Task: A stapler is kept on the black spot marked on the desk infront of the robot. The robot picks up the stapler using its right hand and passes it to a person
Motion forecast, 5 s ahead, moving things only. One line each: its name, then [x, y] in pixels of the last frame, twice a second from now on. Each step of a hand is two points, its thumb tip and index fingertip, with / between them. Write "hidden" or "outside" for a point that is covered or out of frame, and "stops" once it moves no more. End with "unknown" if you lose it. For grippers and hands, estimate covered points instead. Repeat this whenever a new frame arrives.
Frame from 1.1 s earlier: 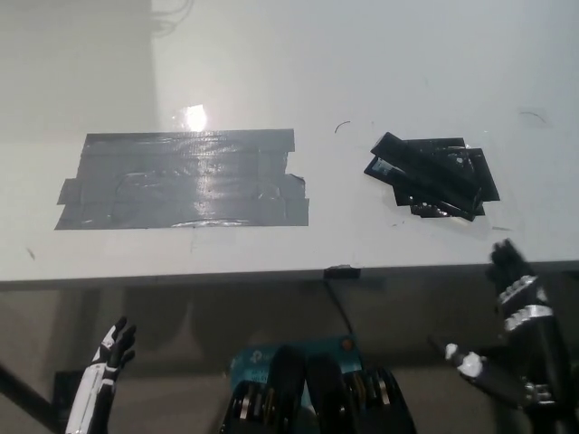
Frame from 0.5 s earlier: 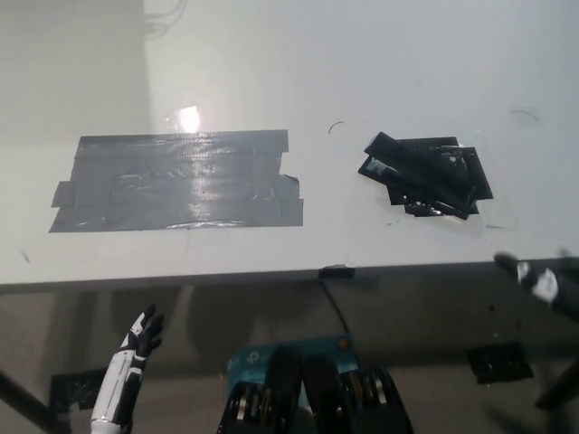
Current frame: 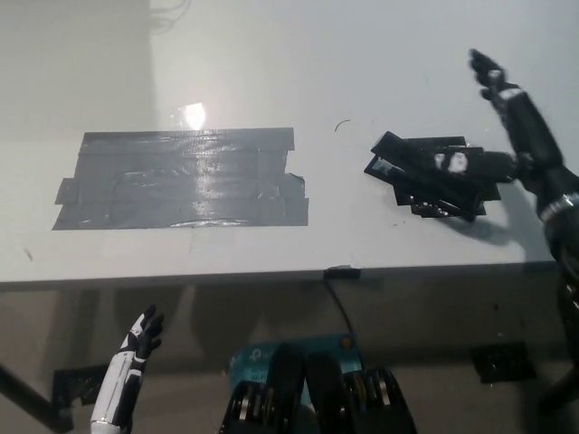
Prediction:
black stapler: [425, 176] [425, 176] [425, 176] [425, 176] [425, 176] [425, 176] [425, 176] [434, 165] [444, 163] [465, 161] [470, 155]
left robot hand: [153, 307]/[162, 316] [153, 307]/[163, 316] [153, 306]/[162, 315] [153, 305]/[162, 314] [153, 304]/[163, 313] [153, 303]/[163, 312] [154, 300]/[163, 309] [153, 297]/[163, 307] stops
right robot hand: [420, 160]/[472, 51] [390, 164]/[423, 78] [388, 192]/[412, 112] [395, 199]/[414, 113] [392, 200]/[408, 114] [391, 201]/[406, 116] [392, 203]/[407, 120] [400, 159]/[411, 111] [409, 143]/[426, 108] [449, 122]/[457, 107] [478, 120]/[479, 106]

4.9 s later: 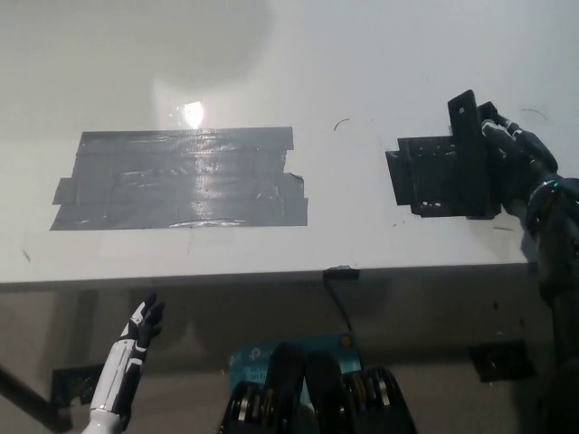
black stapler: [474, 156] [449, 147] [398, 111] [352, 42] [330, 36] [337, 27] [330, 29] [315, 21] hidden hidden hidden
left robot hand: [154, 294]/[163, 304] [154, 294]/[164, 303] [155, 292]/[164, 301] [155, 285]/[165, 295] [159, 283]/[165, 293] [160, 283]/[166, 292] [161, 282]/[166, 291] [162, 282]/[166, 291] [162, 282]/[166, 292] [161, 284]/[166, 293] [158, 308]/[165, 319]
right robot hand: [480, 120]/[482, 107] [462, 114]/[459, 99] [411, 81]/[409, 62] [363, 25]/[364, 2] [342, 13]/[337, 0] [352, 4]/[343, 0] [345, 5]/[347, 0] [325, 4]/[353, 0] [388, 1]/[429, 0] [381, 121]/[427, 50] [404, 309]/[464, 225]
human hand: outside outside outside [350, 21]/[328, 83] [356, 37]/[346, 107] [365, 23]/[362, 89] [356, 14]/[359, 69] [336, 3]/[342, 52] outside outside outside

